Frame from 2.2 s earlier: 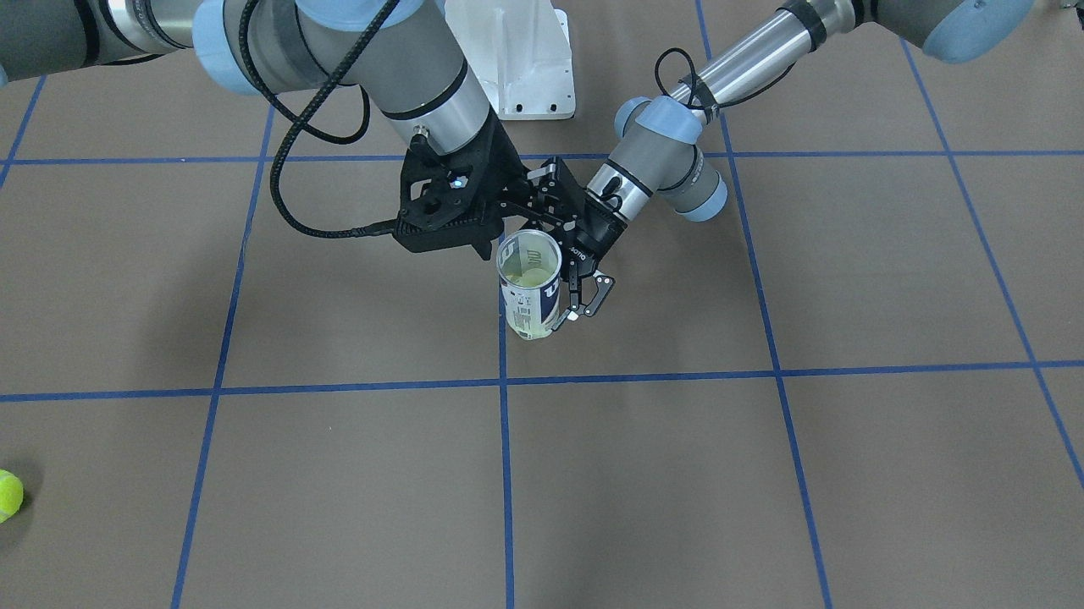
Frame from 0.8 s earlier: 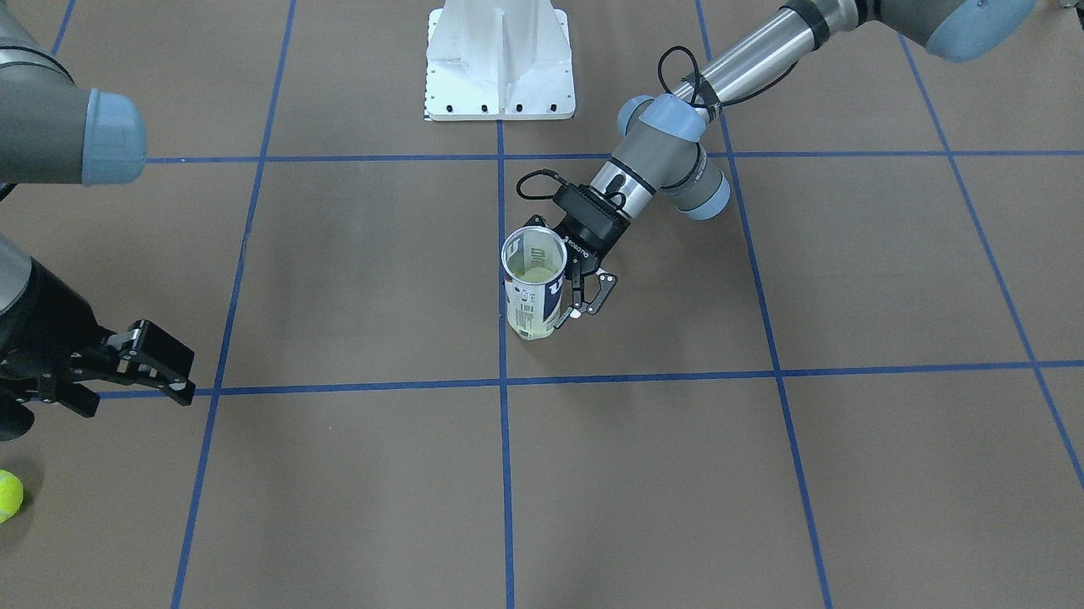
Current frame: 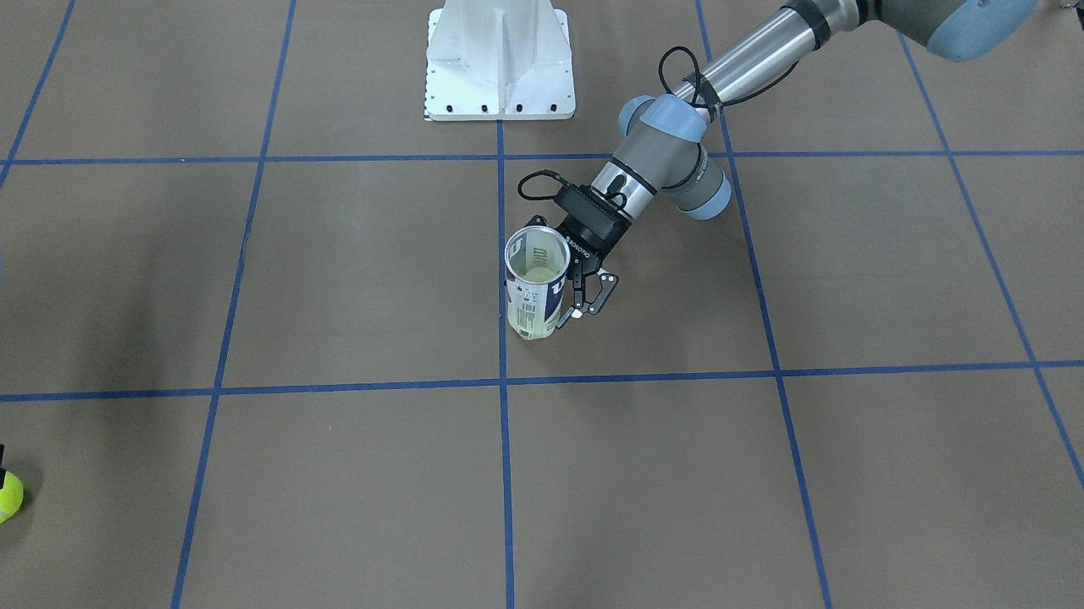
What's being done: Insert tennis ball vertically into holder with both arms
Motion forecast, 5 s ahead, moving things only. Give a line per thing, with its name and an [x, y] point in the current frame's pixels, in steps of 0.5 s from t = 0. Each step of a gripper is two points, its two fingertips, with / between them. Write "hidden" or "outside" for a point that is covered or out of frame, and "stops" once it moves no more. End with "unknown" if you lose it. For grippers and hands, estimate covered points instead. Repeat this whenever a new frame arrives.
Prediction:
yellow tennis ball: [0, 496] [0, 496] [0, 496] [0, 496] [0, 496] hidden hidden hidden [408, 342] [454, 300] [503, 255]
robot's right gripper: outside outside [16, 498]/outside [29, 491]/outside [24, 492]/outside outside [77, 510]/[13, 522] [311, 431]/[257, 437] [426, 351]/[374, 356] [506, 276]/[455, 285] [541, 249]/[492, 258]

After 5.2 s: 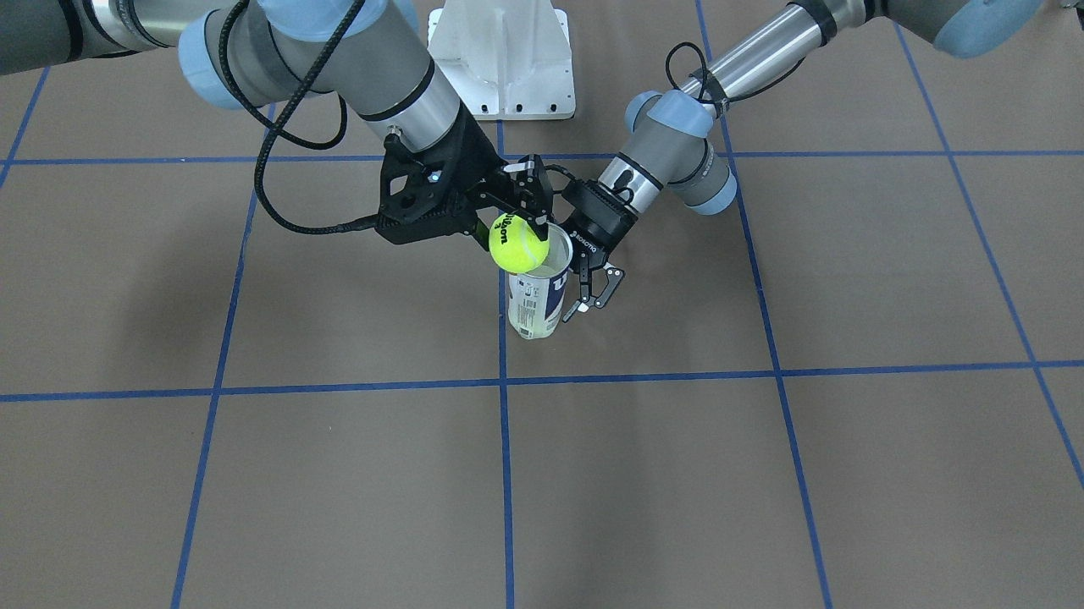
yellow tennis ball: [518, 242] [523, 238] [527, 234] [532, 255] [536, 275] [539, 284] stops
robot's left gripper: [561, 321]/[514, 282] [561, 321]/[514, 282] [560, 321]/[514, 282] [560, 321]/[514, 282] [561, 321]/[514, 282] [563, 318]/[517, 279] [601, 278]/[557, 236] [686, 255]/[643, 212] [829, 301]/[772, 267] [1053, 336]/[969, 311] outside
robot's right gripper: [545, 245]/[496, 254] [551, 237]/[502, 247] [554, 234]/[506, 243] [566, 227]/[505, 238] [574, 224]/[504, 235] [574, 221]/[503, 233] [555, 211]/[483, 222] [393, 214]/[315, 221] [161, 282]/[79, 294] outside outside

